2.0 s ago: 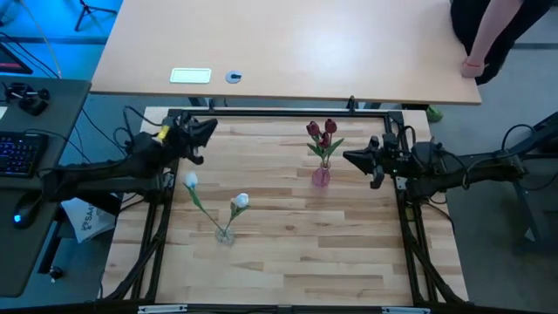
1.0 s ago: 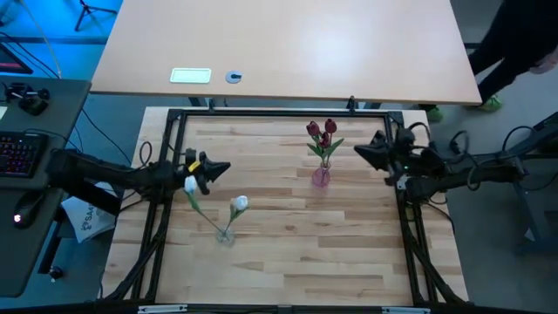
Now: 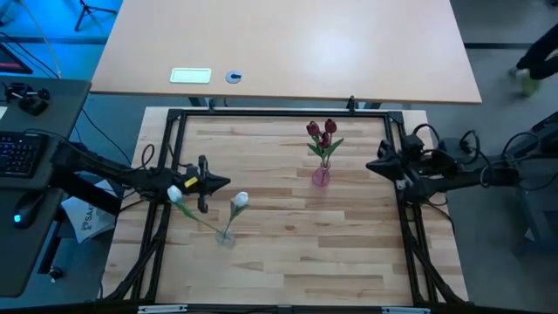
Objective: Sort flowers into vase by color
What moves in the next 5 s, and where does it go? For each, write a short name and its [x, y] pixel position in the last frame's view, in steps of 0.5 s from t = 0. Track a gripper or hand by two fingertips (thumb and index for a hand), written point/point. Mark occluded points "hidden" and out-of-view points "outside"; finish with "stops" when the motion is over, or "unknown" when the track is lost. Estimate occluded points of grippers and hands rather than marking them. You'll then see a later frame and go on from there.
robot's left gripper: [231, 181]/[231, 181] [230, 181]/[230, 181] [230, 181]/[230, 181] [230, 181]/[230, 181] [221, 175]/[221, 175] [209, 168]/[209, 168] stops
robot's right gripper: [365, 165]/[365, 165] [374, 178]/[374, 178] [369, 191]/[369, 191] [367, 191]/[367, 191] [354, 201]/[354, 201] [355, 201]/[355, 201] [355, 201]/[355, 201] [355, 201]/[355, 201] [354, 200]/[354, 200] [353, 198]/[353, 198] [352, 193]/[352, 193]

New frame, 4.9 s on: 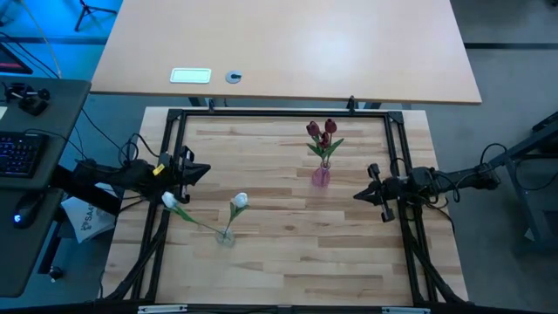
hand on the left: outside outside outside outside outside outside outside outside [2, 222]/[23, 205] [3, 212]/[24, 192] [4, 215]/[26, 192]
robot's left gripper: [210, 167]/[210, 167] [210, 160]/[210, 160] [211, 161]/[211, 161] [211, 161]/[211, 161] [218, 189]/[218, 189] stops
robot's right gripper: [353, 197]/[353, 197] [350, 175]/[350, 175] stops

